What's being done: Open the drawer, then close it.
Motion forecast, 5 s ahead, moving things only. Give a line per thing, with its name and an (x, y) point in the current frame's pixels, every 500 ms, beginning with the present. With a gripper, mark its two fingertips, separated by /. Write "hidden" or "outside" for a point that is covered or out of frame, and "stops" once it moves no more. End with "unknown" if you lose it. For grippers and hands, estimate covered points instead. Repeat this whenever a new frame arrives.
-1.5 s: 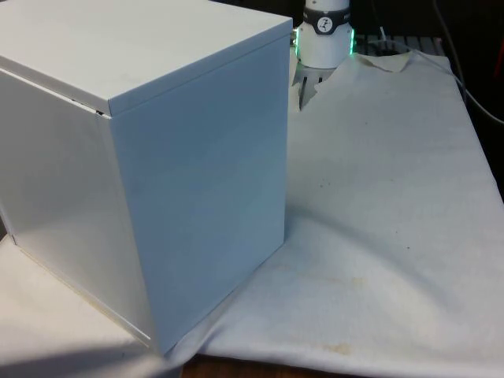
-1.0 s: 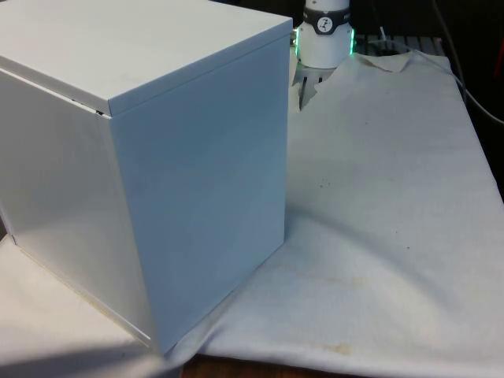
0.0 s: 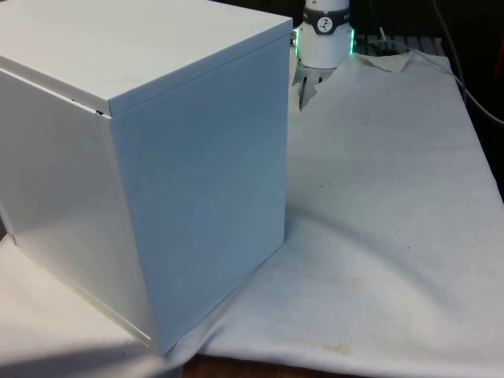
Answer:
black robot gripper: outside outside outside outside outside (220, 19)/(215, 14) (217, 24)/(212, 19) (213, 25)/(208, 21) stops

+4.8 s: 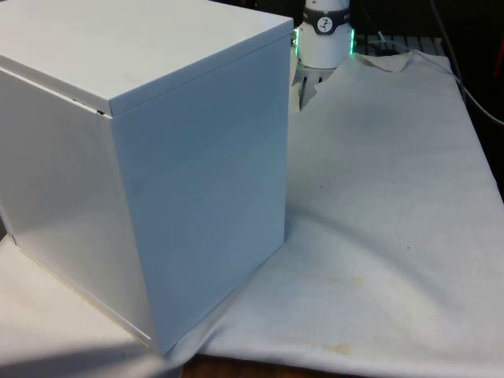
white drawer: hidden hidden hidden (183, 57) (191, 54) (200, 48) (217, 43) (238, 38) (254, 36) (261, 38) (262, 45)
black robot gripper: (210, 24)/(206, 20) (216, 23)/(212, 19) (221, 22)/(217, 18) (226, 20)/(222, 17) (233, 17)/(229, 13) (240, 11)/(236, 8) (256, 9)/(252, 6) (274, 8)/(270, 4) (287, 9)/(283, 5) (296, 13)/(292, 9) (301, 23)/(297, 20)

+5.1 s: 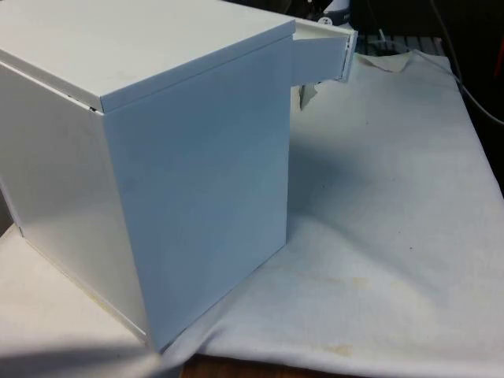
white drawer: (261, 46) (260, 52) (260, 52) (260, 52) (260, 52) (260, 52) (260, 52) (260, 52) (260, 52) (257, 52) (249, 51)
black robot gripper: (302, 26)/(298, 23) (309, 30)/(304, 28) (317, 38)/(311, 35) (320, 42)/(314, 39) (322, 46)/(316, 43) (322, 50)/(317, 47) (314, 54)/(309, 50) (304, 53)/(298, 50) (288, 49)/(282, 46) (274, 44)/(268, 41) (262, 42)/(257, 38)

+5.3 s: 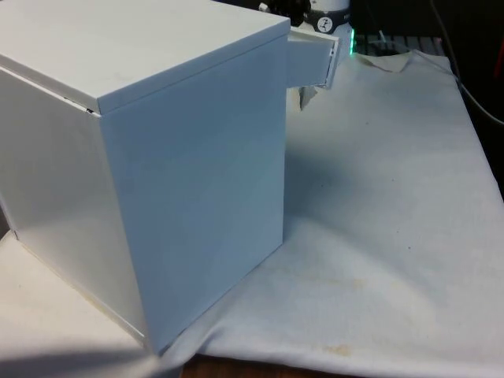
white drawer: (241, 51) (224, 52) (206, 52) (186, 54) (175, 57) hidden hidden hidden hidden hidden hidden
black robot gripper: (255, 40)/(250, 37) (243, 36)/(237, 33) (230, 29)/(225, 26) (219, 23)/(213, 20) (209, 25)/(204, 22) (202, 25)/(197, 22) (197, 25)/(192, 22) (198, 23)/(192, 20) (199, 20)/(194, 17) (203, 15)/(198, 12) outside

